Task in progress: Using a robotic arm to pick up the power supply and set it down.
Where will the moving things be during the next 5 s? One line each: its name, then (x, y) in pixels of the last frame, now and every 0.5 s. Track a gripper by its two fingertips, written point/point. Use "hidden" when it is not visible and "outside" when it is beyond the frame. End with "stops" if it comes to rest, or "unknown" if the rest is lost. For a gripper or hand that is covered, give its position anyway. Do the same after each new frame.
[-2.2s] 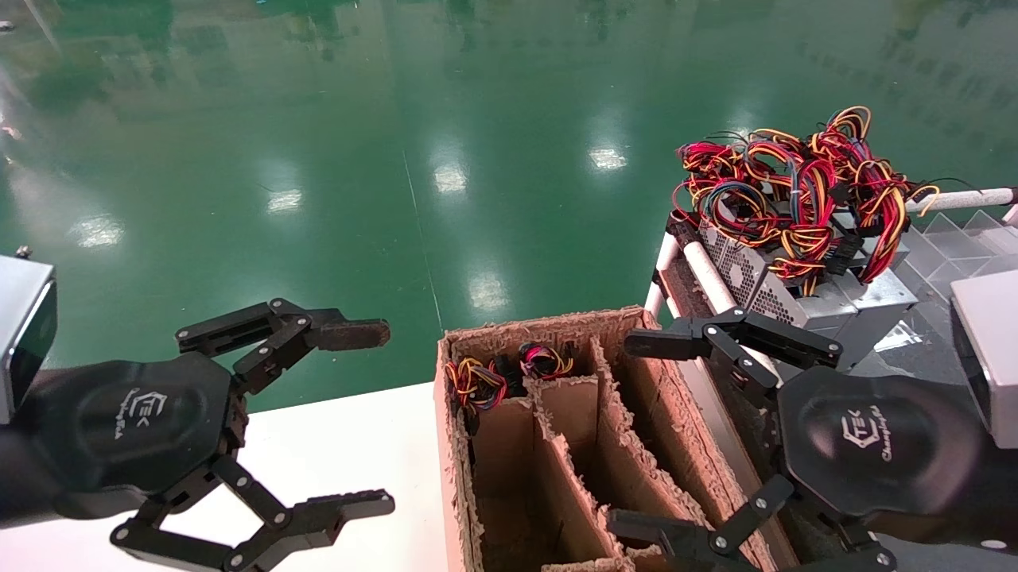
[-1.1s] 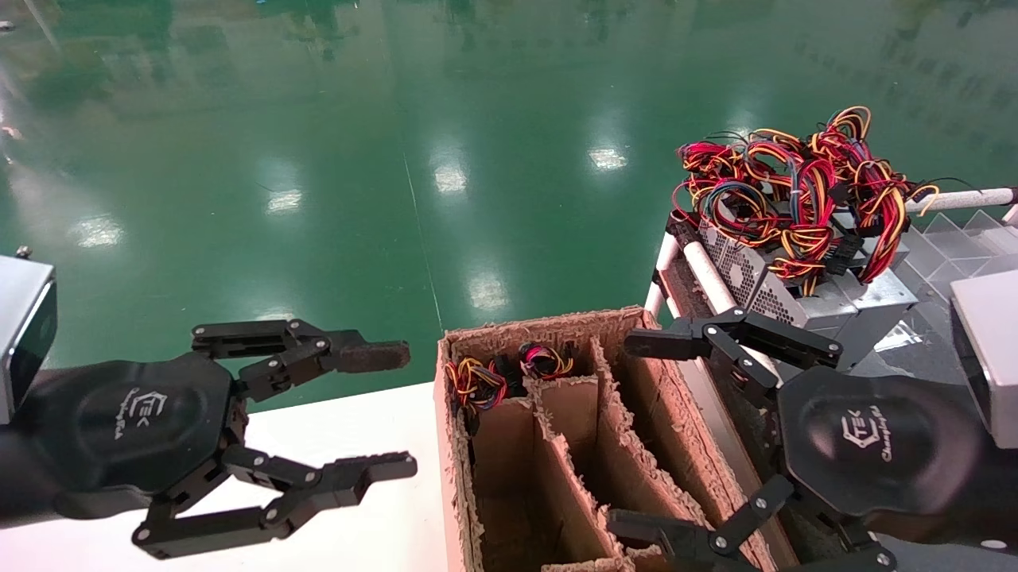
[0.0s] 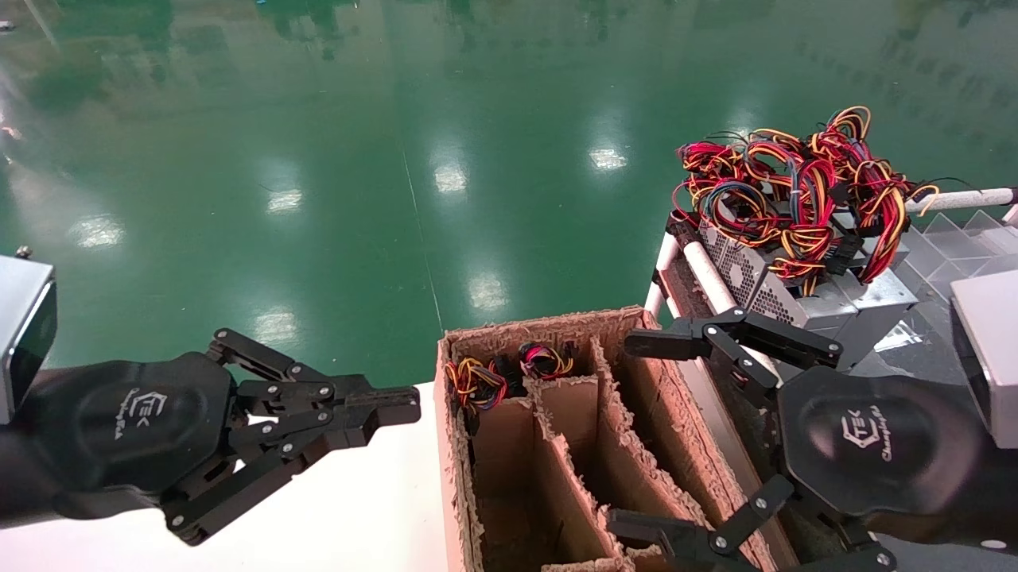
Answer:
grey power supply with coloured cables: (550, 391) (550, 391) (550, 391) (550, 391) (550, 391) (550, 391) (552, 389) (561, 375) (577, 326) (710, 169) (829, 68)
robot's left gripper: (421, 412)/(421, 402) (420, 422)/(420, 392) (411, 459)/(411, 362) (393, 493)/(396, 339) (385, 506)/(389, 332) stops
robot's right gripper: (614, 519)/(623, 375) (614, 519)/(623, 376) (615, 490)/(629, 365) (580, 390)/(606, 318) (534, 377)/(562, 324) (524, 380)/(546, 337) (528, 365)/(540, 344) (536, 340)/(541, 332) (567, 226)/(571, 219) outside outside

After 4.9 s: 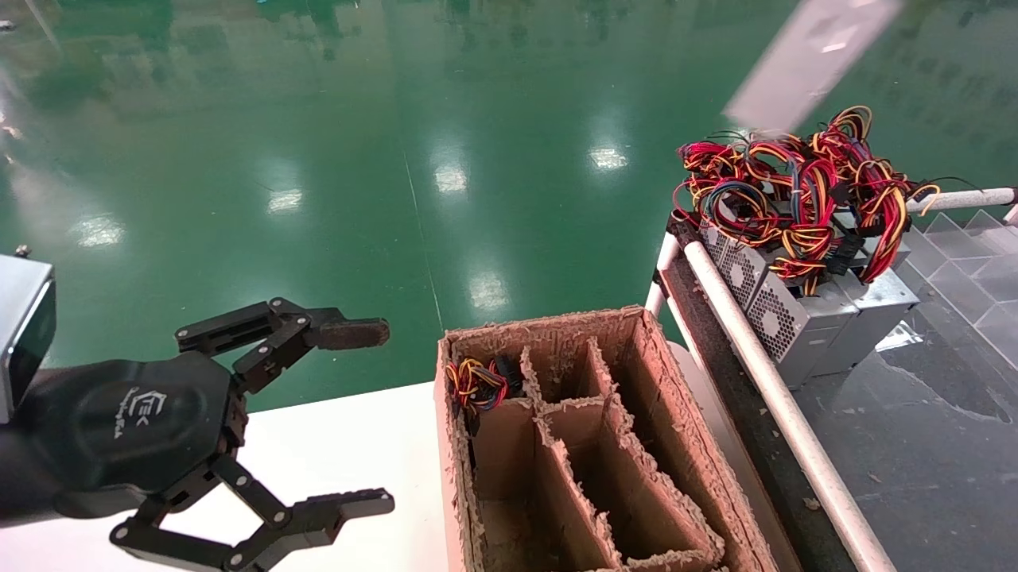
grey power supply with coloured cables: (816, 45) (880, 160) (943, 276) (951, 319) (929, 313) (918, 305) stops
robot's right gripper: outside outside outside outside (971, 173)/(979, 168) (931, 173)/(939, 168) (924, 169)/(932, 164) (922, 162)/(941, 151) (892, 151)/(933, 122) (818, 176)/(868, 127) (749, 227)/(790, 164)

